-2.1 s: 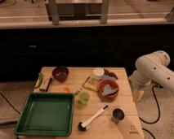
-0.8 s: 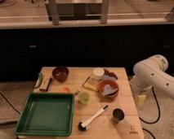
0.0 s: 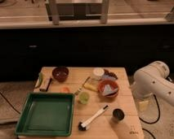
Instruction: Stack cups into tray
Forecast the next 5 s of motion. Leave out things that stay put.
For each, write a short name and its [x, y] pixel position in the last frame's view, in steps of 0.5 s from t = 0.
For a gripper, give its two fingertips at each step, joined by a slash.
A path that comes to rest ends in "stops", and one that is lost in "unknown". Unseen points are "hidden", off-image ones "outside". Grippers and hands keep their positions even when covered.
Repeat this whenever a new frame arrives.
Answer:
robot's right gripper: [142, 112]/[132, 91] [144, 114]/[132, 93] [145, 116]/[131, 96] [146, 118]/[130, 98] [146, 121]/[129, 102] [146, 123]/[126, 105] [145, 124]/[125, 107] [144, 125]/[123, 110] [143, 126]/[122, 111] [142, 126]/[120, 113] [141, 127]/[119, 115]

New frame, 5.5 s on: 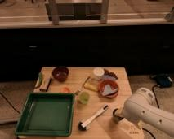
metal cup: [118, 116] [118, 116] [118, 116] [117, 117] [116, 117] [115, 117] [114, 117] [116, 116] [118, 116] [119, 115] [118, 113]
robot's right gripper: [139, 128]/[117, 116] [138, 128]/[116, 117] [136, 128]/[115, 117] [134, 128]/[114, 117] [133, 128]/[112, 118] [132, 129]/[112, 118] [132, 129]/[112, 117] [131, 128]/[113, 117] [129, 127]/[116, 119] [124, 123]/[122, 122] [123, 120]/[122, 119]

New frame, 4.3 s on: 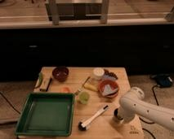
metal cup: [119, 115] [118, 114] [117, 111] [116, 108] [116, 104] [115, 101] [113, 99] [111, 97] [109, 96] [106, 96] [104, 96]
robot's right gripper: [126, 125]/[120, 121] [123, 122]/[122, 121] [122, 118]/[120, 117] [122, 114]/[119, 112] [121, 112]/[119, 110] [120, 109]/[118, 108] [118, 106]/[116, 105] [115, 104]/[114, 103] [112, 104]/[111, 103] [109, 104]/[108, 103] [107, 104]/[106, 103]

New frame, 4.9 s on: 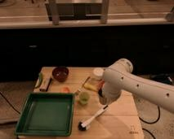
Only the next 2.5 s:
metal cup: [104, 96] [102, 96] [100, 96] [98, 95] [95, 95] [90, 95]
robot's right gripper: [108, 104]/[107, 103] [106, 104]/[105, 103] [103, 104]/[102, 103] [101, 104]/[100, 102] [98, 103]/[97, 102] [92, 103]/[92, 102]

